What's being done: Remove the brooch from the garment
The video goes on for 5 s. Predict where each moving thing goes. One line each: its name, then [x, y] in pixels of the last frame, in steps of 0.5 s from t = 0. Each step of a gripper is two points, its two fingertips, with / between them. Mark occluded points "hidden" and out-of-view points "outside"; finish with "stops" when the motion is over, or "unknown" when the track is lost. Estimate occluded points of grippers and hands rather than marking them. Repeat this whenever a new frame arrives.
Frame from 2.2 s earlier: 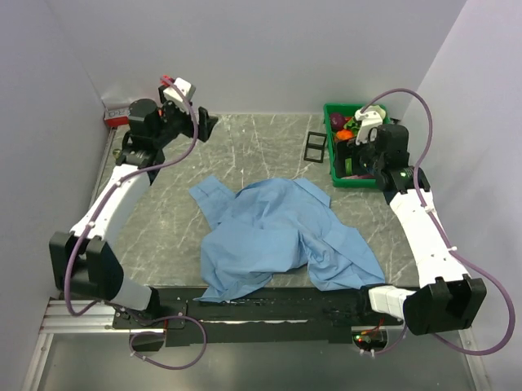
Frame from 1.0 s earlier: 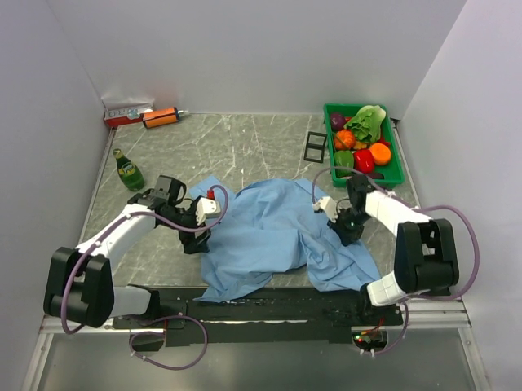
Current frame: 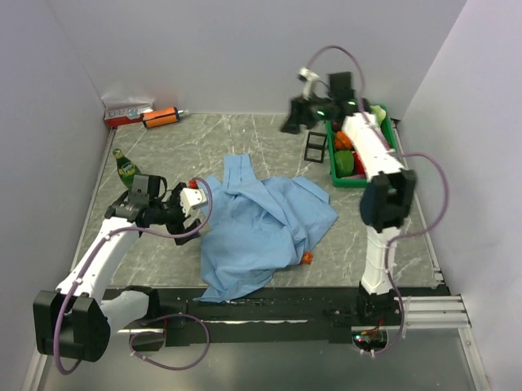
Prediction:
blue shirt: [258, 226] [258, 226] [258, 226] [257, 223] [257, 221] [250, 190] [235, 139] [244, 145] [238, 164] [230, 138] [228, 115]
round gold and white brooch: [307, 257] [307, 257] [309, 256] [319, 238] [324, 224] [312, 190] [290, 133] [285, 150] [291, 176] [297, 140] [301, 123]
robot's left gripper: [190, 210]/[200, 235] [192, 227]/[199, 249] [195, 237]/[198, 260] [205, 251]/[205, 274] [198, 221]/[208, 239] [213, 232]/[213, 232] [150, 122]/[150, 122] [146, 163]/[146, 163] [148, 163]/[148, 163] [129, 101]/[129, 101] [101, 58]/[101, 58]
robot's right gripper: [279, 130]/[290, 123] [321, 221]/[324, 207] [332, 224]/[335, 212] [327, 195]/[327, 195] [319, 178]/[319, 178] [317, 172]/[317, 172] [325, 89]/[325, 89] [328, 124]/[328, 124] [327, 150]/[327, 150] [349, 80]/[349, 80] [361, 71]/[361, 71]

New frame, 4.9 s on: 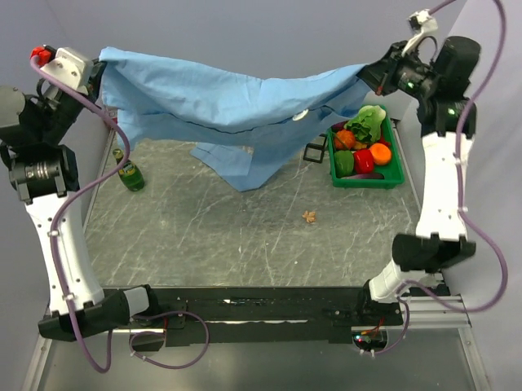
blue shirt: [227, 111] [233, 147] [238, 190] [243, 201] [237, 199] [236, 202] [236, 211] [234, 221] stops
round gold and white brooch: [300, 115] [303, 157] [296, 158] [282, 172] [274, 164] [274, 167] [276, 174] [276, 184] stops
robot's left gripper: [104, 59]/[104, 59] [88, 85]/[88, 85] [135, 131]/[135, 131] [155, 148]/[155, 148] [160, 134]/[170, 140] [182, 209]/[187, 212] [174, 228]/[178, 232] [181, 206]/[185, 214] [212, 178]/[217, 183] [219, 175]/[224, 180] [223, 175]/[227, 179]
robot's right gripper: [358, 70]/[358, 70] [378, 112]/[378, 112] [347, 131]/[347, 131] [311, 145]/[316, 144] [308, 154]/[317, 148] [310, 207]/[313, 202] [319, 238]/[321, 233] [308, 200]/[310, 194] [281, 182]/[284, 177] [273, 182]/[275, 177] [274, 182]/[275, 180]

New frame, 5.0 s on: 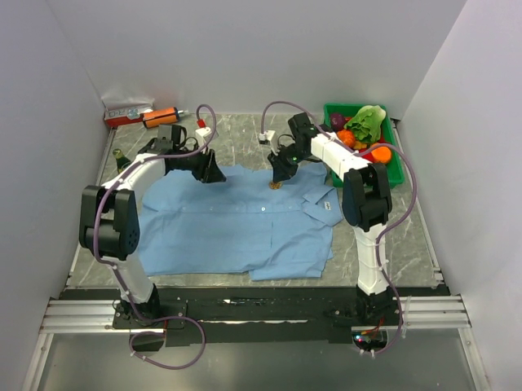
round gold and white brooch: [276, 184] [270, 179] [268, 196] hidden hidden hidden hidden [259, 199] [258, 196] [257, 192] [253, 194]
robot's left gripper: [222, 175]/[226, 179] [241, 179]/[245, 185] [261, 182]/[265, 194] [268, 186]/[271, 200] [264, 191]/[265, 196] [265, 191]/[265, 193] [263, 187]/[264, 187] [256, 197]/[256, 197] [256, 194]/[257, 194] [256, 190]/[256, 190] [251, 192]/[251, 192]
robot's right gripper: [274, 182]/[274, 180] [270, 177]/[270, 177] [268, 193]/[268, 193] [269, 190]/[269, 190] [268, 187]/[268, 187] [268, 187]/[268, 187] [270, 173]/[272, 180] [284, 180]/[287, 177] [278, 193]/[281, 184] [268, 196]/[271, 183] [256, 194]/[258, 180]

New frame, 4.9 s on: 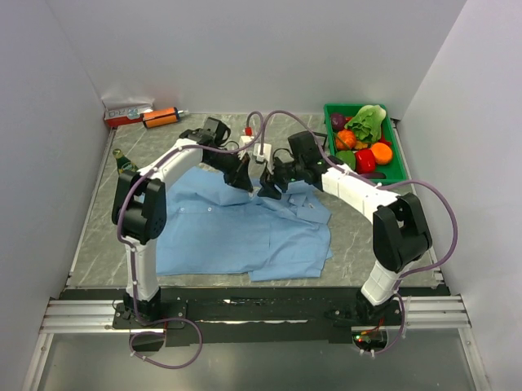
robot's right gripper: [257, 194]/[260, 180] [253, 199]/[254, 185] [252, 199]/[253, 190] [249, 196]/[250, 188] [250, 200]/[250, 192] [248, 196]/[248, 189] [248, 196]/[249, 191] [248, 192]/[248, 190] [247, 193]/[248, 184] [251, 194]/[253, 183] [261, 195]/[261, 194]

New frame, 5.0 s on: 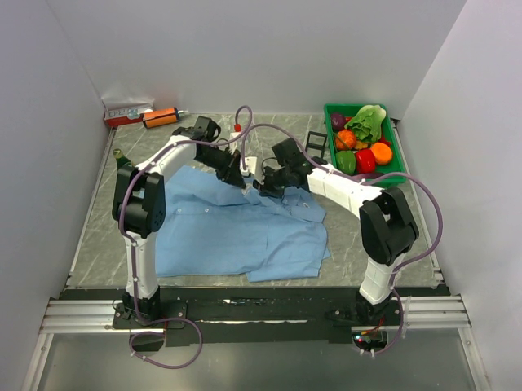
round gold and white brooch: [246, 189] [249, 184] [235, 174] [232, 186] stops
robot's left gripper: [245, 187]/[245, 187] [257, 181]/[257, 181] [233, 166]/[233, 166] [229, 185]/[229, 185] stops
robot's right gripper: [261, 195]/[261, 194] [257, 204]/[257, 202] [270, 188]/[273, 177] [255, 184]/[258, 173] [244, 188]/[246, 179] [238, 190]/[239, 182] [235, 191]/[236, 185] stops

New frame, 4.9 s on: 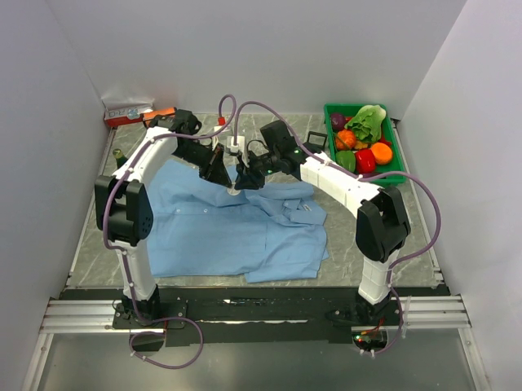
round gold and white brooch: [233, 189] [232, 188] [232, 187] [231, 193] [229, 195] [229, 200] [232, 193] [234, 188] stops
robot's left gripper: [232, 185]/[232, 185] [232, 185]/[232, 185] [231, 184]/[231, 184] [231, 190]/[231, 192] [230, 192]/[230, 193] [230, 196]/[230, 196] [231, 188]/[231, 188] [234, 183]/[234, 183] stops

